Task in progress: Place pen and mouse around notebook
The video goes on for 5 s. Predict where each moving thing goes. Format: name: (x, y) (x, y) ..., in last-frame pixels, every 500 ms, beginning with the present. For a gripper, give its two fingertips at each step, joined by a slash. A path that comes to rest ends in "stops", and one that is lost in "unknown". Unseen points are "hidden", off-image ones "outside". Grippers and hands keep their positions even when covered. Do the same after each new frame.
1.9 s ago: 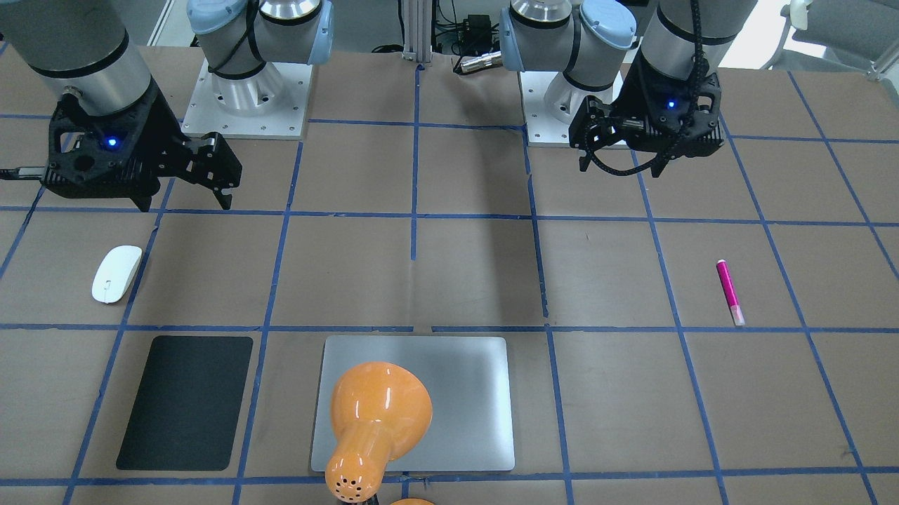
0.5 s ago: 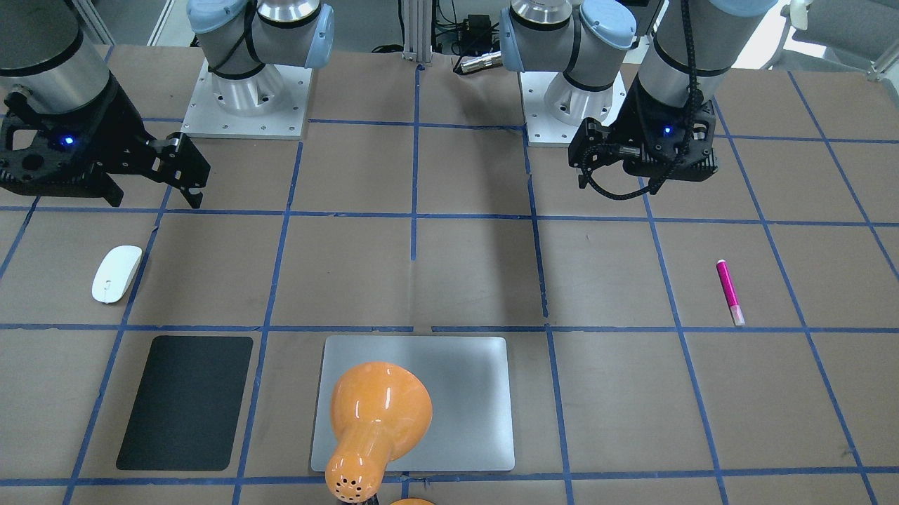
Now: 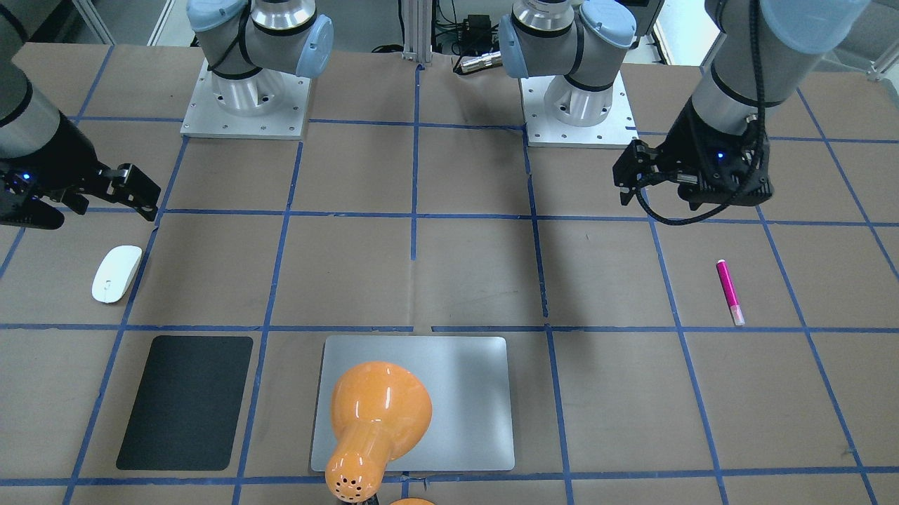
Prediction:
white computer mouse: (117, 274) (117, 274) (117, 274) (117, 274) (117, 274) (116, 288) (114, 324) (112, 360) (155, 389) (199, 405) (196, 404)
robot's left gripper: (685, 206)/(623, 201) (736, 237)/(679, 233) (762, 263)/(711, 262) (764, 272)/(718, 272) (765, 289)/(719, 290) (758, 294)/(714, 295) (751, 295)/(710, 296) (738, 296)/(714, 296) (735, 295)/(717, 296) (744, 289)/(736, 289) (741, 308)/(732, 309)
robot's right gripper: (155, 215)/(90, 209) (135, 259)/(82, 254) (136, 276)/(85, 271) (140, 277)/(90, 273) (142, 275)/(93, 272) (133, 276)/(96, 274) (106, 285)/(71, 283) (114, 337)/(73, 340) (184, 401)/(146, 404) (223, 404)/(186, 406) (218, 404)/(180, 406)

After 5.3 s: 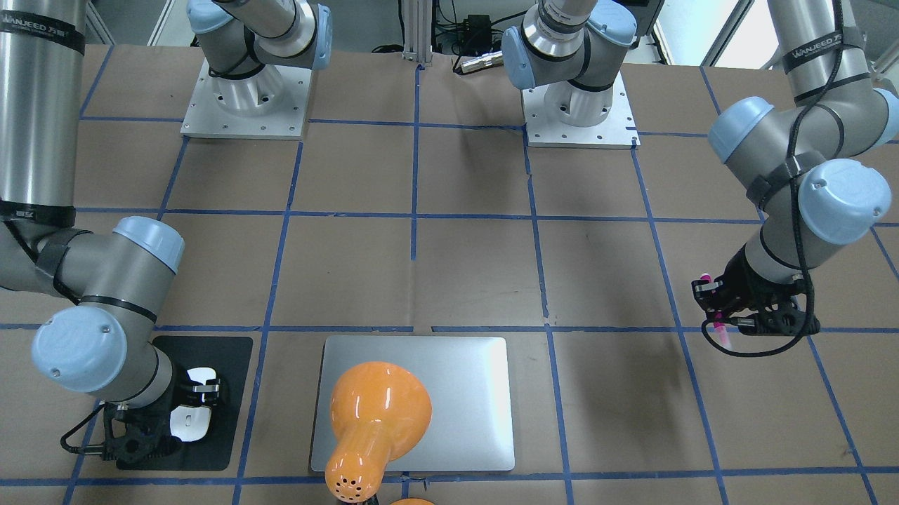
pink pen: (716, 311) (649, 301) (581, 291) (514, 275) (469, 268) (448, 276) (427, 284) (419, 285) (415, 284) stops
robot's left gripper: (719, 314)/(709, 314) (663, 309)/(653, 309) (592, 297)/(583, 299) (513, 276)/(506, 281) (468, 257)/(463, 264) (453, 267)/(448, 273) (432, 282)/(428, 289) (414, 286)/(412, 293) (416, 280)/(414, 288) stops
robot's right gripper: (214, 402)/(177, 405) (212, 401)/(172, 404) (208, 401)/(147, 405) (193, 330)/(121, 330) (236, 232)/(161, 233) (253, 222)/(182, 225) (253, 221)/(182, 222) (241, 220)/(168, 221) stops

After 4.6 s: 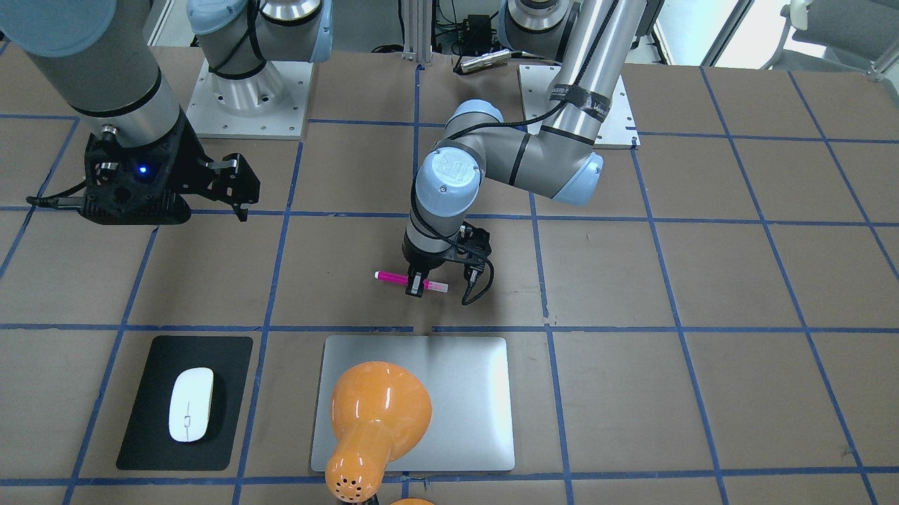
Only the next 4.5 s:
robot's left gripper: (415, 280)/(413, 287) (415, 272)/(411, 291) (421, 268)/(411, 299) (462, 275)/(442, 304) (532, 269)/(491, 296) (624, 247)/(569, 260) (641, 210)/(582, 217) (633, 196)/(572, 195) (639, 195)/(577, 192) (648, 194)/(585, 193)

